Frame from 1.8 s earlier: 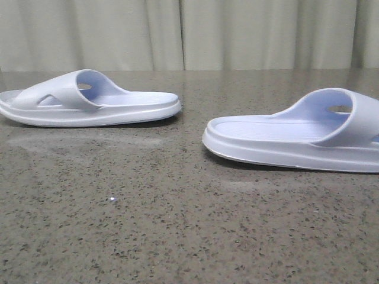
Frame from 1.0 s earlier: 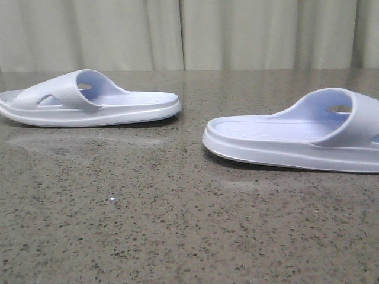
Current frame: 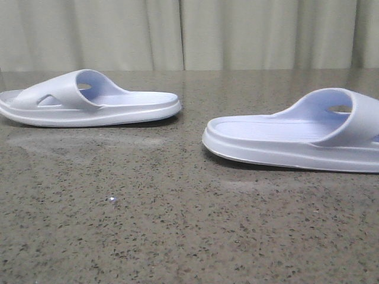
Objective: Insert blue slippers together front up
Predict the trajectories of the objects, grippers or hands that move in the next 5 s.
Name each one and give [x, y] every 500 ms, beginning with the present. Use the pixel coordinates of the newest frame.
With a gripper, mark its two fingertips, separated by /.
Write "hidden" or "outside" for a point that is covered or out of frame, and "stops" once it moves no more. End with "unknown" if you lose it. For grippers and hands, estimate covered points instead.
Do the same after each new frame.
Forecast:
pale blue slipper: [317, 135] [317, 135] [317, 135] [317, 135] [317, 135] [317, 135] [317, 135] [317, 135] [314, 134] [310, 131] [308, 129]

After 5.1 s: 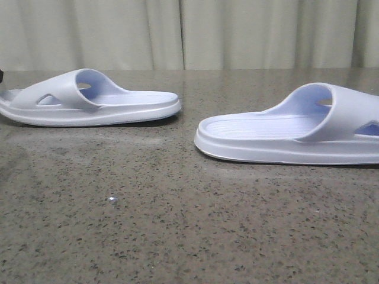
pale blue slipper: [89, 102] [89, 102] [92, 99] [102, 80] [113, 61] [131, 45] [147, 34] [141, 44] [139, 41] [128, 59] [117, 76]
pale blue slipper: [307, 129] [307, 129] [307, 129] [292, 80] [276, 31] [269, 5] [250, 19] [208, 38] [198, 34] [190, 54] [182, 73]
left gripper: [2, 76]/[0, 110] [23, 83]/[5, 112] [25, 91]/[9, 104] [34, 70]/[18, 82] [44, 49]/[26, 61] [61, 30]/[42, 42] [78, 9]/[58, 21] [81, 9]/[60, 21] [79, 11]/[59, 22] [67, 27]/[47, 37] [56, 43]/[36, 52]
right gripper: outside outside outside outside outside outside [333, 15]/[354, 25] [280, 43]/[297, 51] [266, 36]/[284, 44] [299, 21]/[312, 33] [332, 5]/[340, 22]

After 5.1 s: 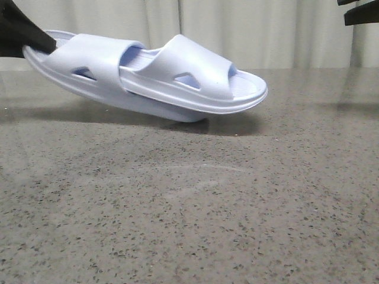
pale blue slipper: [114, 80] [114, 99] stops
pale blue slipper: [181, 77] [172, 77] stops
left gripper: [54, 46]/[33, 55] [52, 84]/[31, 96] [33, 33]/[16, 58] outside outside outside outside outside outside outside outside

